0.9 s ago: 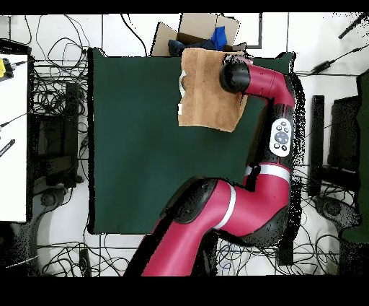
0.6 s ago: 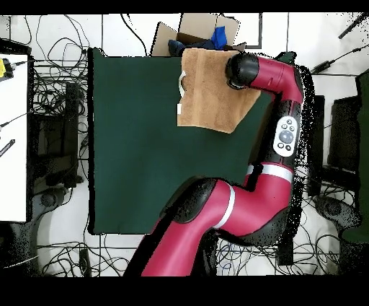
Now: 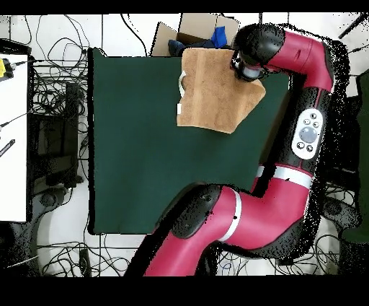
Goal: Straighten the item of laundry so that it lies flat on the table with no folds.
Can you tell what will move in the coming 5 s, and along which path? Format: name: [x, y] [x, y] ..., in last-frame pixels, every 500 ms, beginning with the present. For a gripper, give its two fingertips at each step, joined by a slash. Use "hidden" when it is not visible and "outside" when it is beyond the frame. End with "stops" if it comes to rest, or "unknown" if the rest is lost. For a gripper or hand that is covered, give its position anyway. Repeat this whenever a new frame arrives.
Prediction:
gripper: [249, 69]/[249, 69] [261, 47]/[261, 47] [255, 40]/[255, 40] [249, 49]/[249, 49] [247, 48]/[247, 48] [246, 53]/[246, 53] [240, 63]/[240, 63] [239, 60]/[239, 60] [238, 61]/[238, 61] [238, 69]/[238, 69] [232, 77]/[232, 77]

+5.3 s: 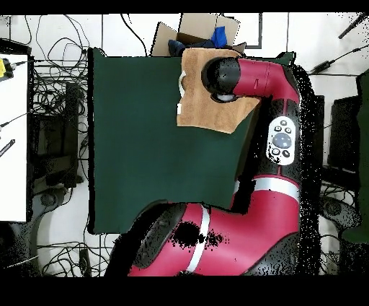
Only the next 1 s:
gripper: [232, 84]/[232, 84] [234, 90]/[234, 90] [232, 94]/[232, 94]

